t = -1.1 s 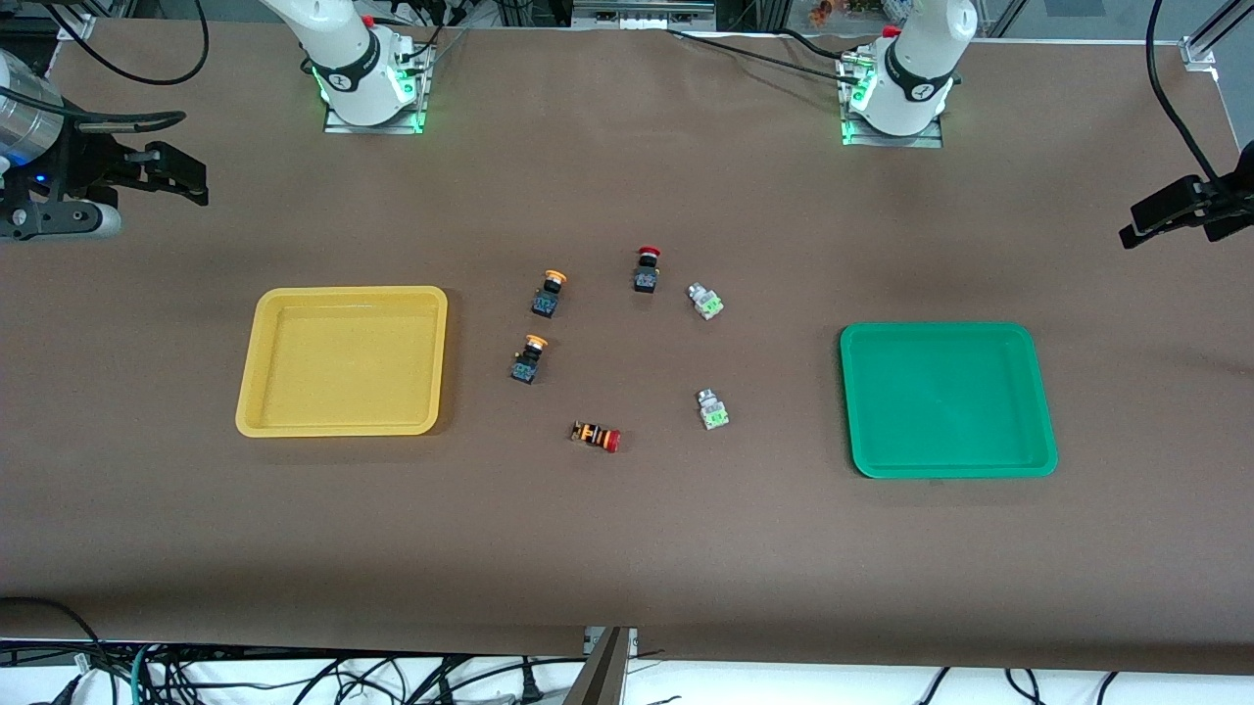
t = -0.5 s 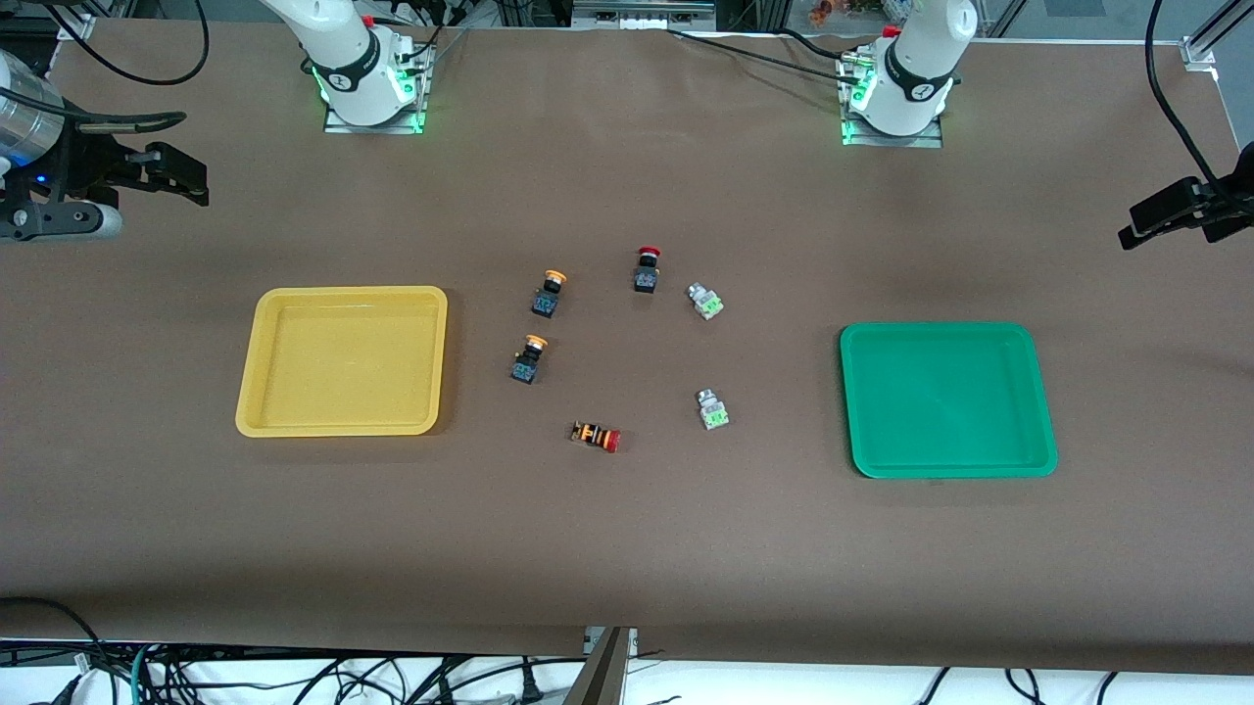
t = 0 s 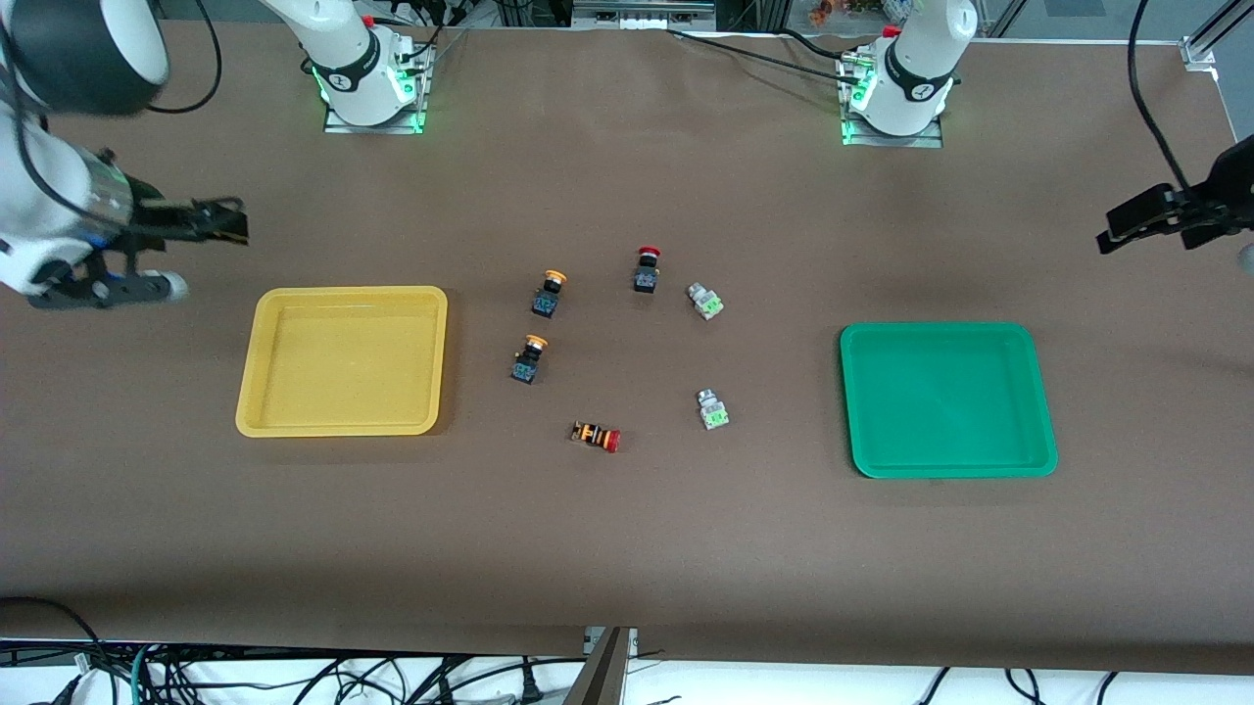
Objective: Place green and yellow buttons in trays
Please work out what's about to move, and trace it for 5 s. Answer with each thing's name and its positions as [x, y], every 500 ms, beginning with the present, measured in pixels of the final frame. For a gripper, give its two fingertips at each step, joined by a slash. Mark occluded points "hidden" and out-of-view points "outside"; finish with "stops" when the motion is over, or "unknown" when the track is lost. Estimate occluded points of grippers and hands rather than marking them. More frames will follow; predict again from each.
yellow-capped button: [529, 358] [529, 358] [529, 358] [529, 358] [529, 358] [517, 358] [412, 357] [332, 356] [311, 354] stops
robot's left gripper: [1099, 247]/[1178, 242] [963, 281]/[1035, 288] [853, 338]/[915, 352] [762, 405]/[818, 405] [701, 420]/[750, 408] [698, 411]/[726, 403] [705, 416]/[726, 409] [820, 425]/[845, 421] [943, 399]/[968, 401] [900, 391]/[924, 395] [883, 403]/[940, 411]
robot's right gripper: [168, 246]/[243, 241] [347, 337]/[409, 342] [487, 335]/[538, 351] [494, 359]/[541, 378] [501, 362]/[541, 377] [512, 371]/[532, 378] [416, 372]/[440, 375] [315, 360]/[339, 361] [291, 360]/[319, 360] [308, 354]/[364, 351] [447, 324]/[500, 332]

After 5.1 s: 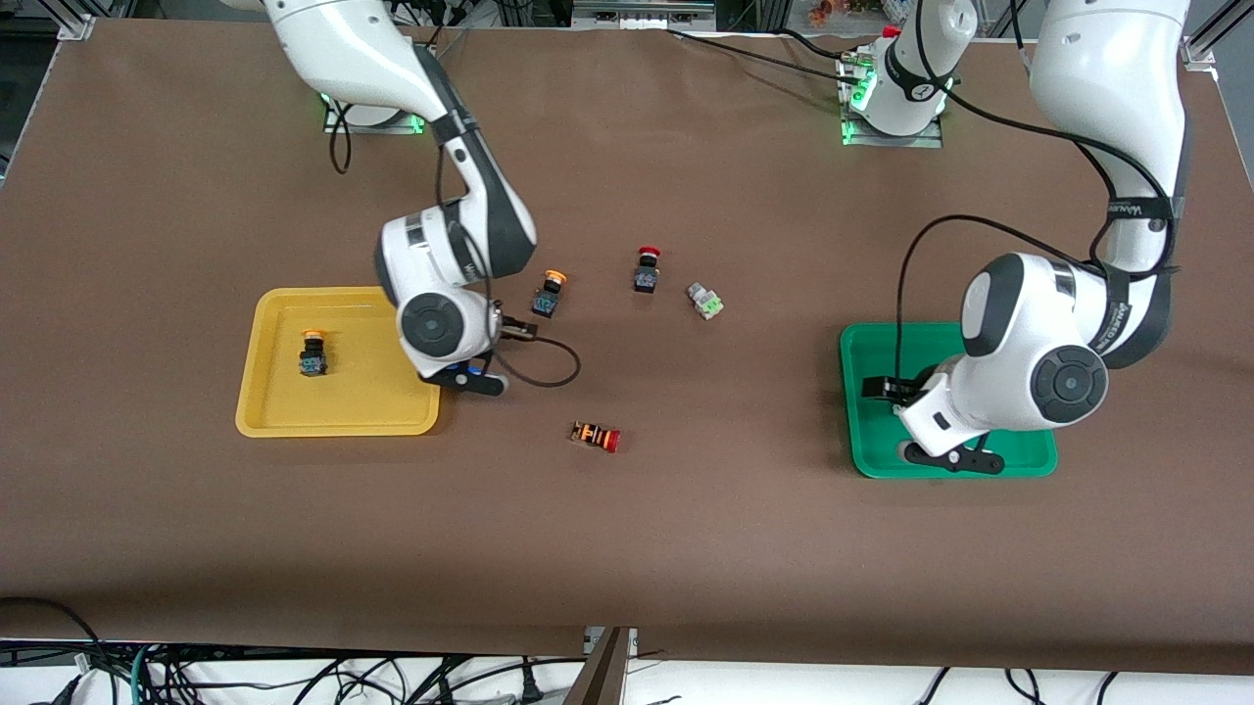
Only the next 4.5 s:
yellow-capped button: [549, 294] [549, 294] [549, 294] [518, 304] [466, 321] [378, 354] stops
green and white button: [705, 300] [705, 300] [705, 300] [711, 298] [759, 305] [899, 347] [979, 386] [980, 398] stops
robot's left gripper: [869, 392]/[927, 400] [732, 336]/[786, 325] [694, 309]/[737, 288] [704, 307]/[727, 295] [739, 311]/[759, 301] [899, 358]/[925, 357] [967, 392]/[992, 394] [981, 416]/[1029, 420] [1047, 363]/[1126, 368] [1046, 273]/[1132, 278]
robot's right gripper: [469, 318]/[521, 329] [518, 307]/[566, 321] [527, 301]/[567, 312] [532, 310]/[553, 315] [413, 349]/[437, 350] [364, 361]/[388, 360] [358, 367]/[410, 364] [295, 328]/[356, 323] [160, 231]/[241, 227] [154, 220]/[235, 217]

